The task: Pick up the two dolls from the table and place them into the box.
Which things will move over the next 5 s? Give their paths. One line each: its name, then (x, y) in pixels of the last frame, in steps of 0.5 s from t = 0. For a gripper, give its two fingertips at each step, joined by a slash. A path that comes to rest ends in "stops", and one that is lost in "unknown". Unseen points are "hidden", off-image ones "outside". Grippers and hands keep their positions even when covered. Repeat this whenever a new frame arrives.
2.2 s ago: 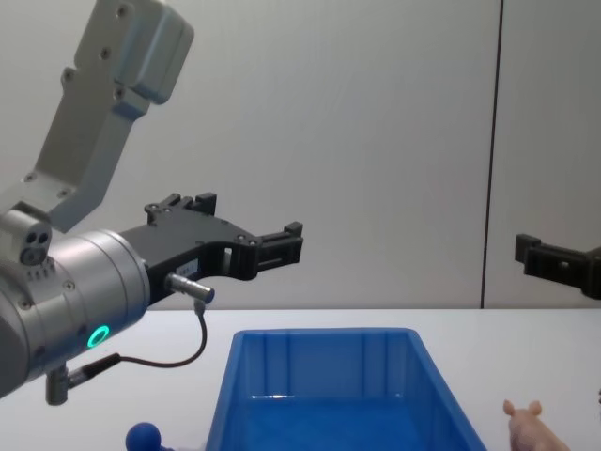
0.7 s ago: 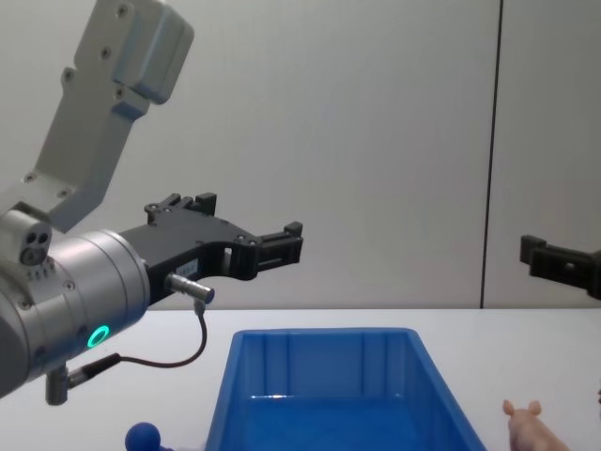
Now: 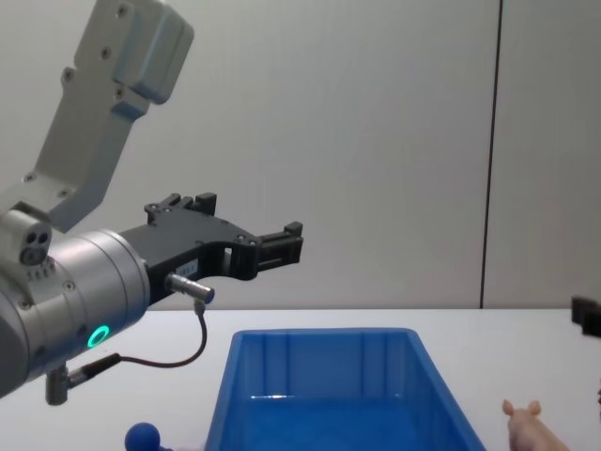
brown toy lion: (599, 398) (599, 398) (599, 398) (596, 406) (589, 374) (558, 323) (482, 297) (348, 353) (295, 408) (309, 428) (309, 428)
right gripper: (578, 314)/(599, 296) (597, 387)/(599, 361) (593, 435)/(599, 411) (593, 449)/(599, 436) (588, 415)/(599, 405) (546, 361)/(570, 352) (464, 334)/(493, 325) (386, 331)/(430, 318) (372, 327)/(433, 310) (400, 323)/(474, 305) (447, 337)/(527, 319)

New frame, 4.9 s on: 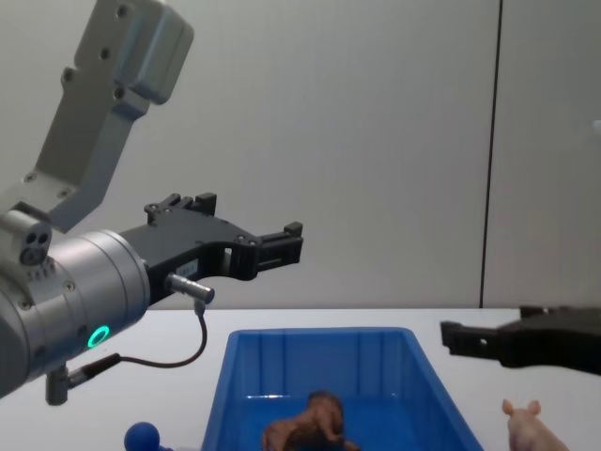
pink toy pig: (533, 432) (533, 432) (533, 432) (533, 432) (537, 413) (528, 374) (458, 336) (376, 412) (380, 420) (384, 427) (387, 433)
right gripper: (447, 337)/(527, 319) outside outside outside outside (511, 406)/(542, 395) (445, 341)/(479, 331) (384, 314)/(435, 302) (408, 312)/(471, 299) (432, 309)/(507, 296) (453, 307)/(537, 293)

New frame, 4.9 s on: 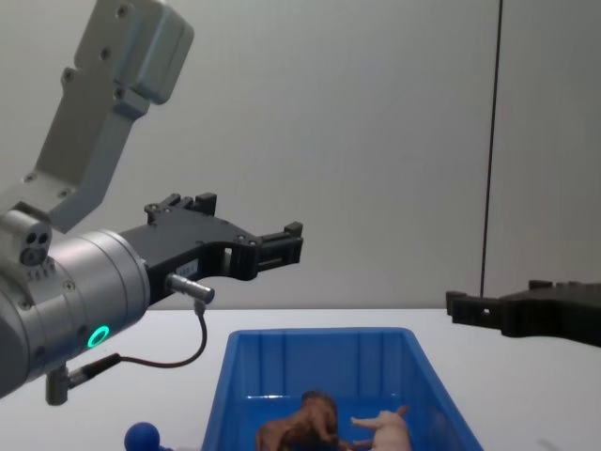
blue toy figure: (145, 440) (145, 440) (145, 440) (145, 440) (145, 440) (145, 440) (150, 432) (162, 414) (175, 396) (194, 335) (270, 302)
left gripper: (208, 205)/(295, 241) (180, 238)/(265, 272) (151, 272)/(235, 303) (122, 313)/(205, 341) (97, 363)/(179, 389) (100, 401)/(171, 423) (116, 412)/(166, 428) (136, 392)/(172, 403) (156, 372)/(178, 379) (177, 312)/(197, 319) (246, 273)/(272, 282)
right gripper: (452, 307)/(535, 293) (459, 307)/(543, 293) (467, 307)/(551, 293) stops

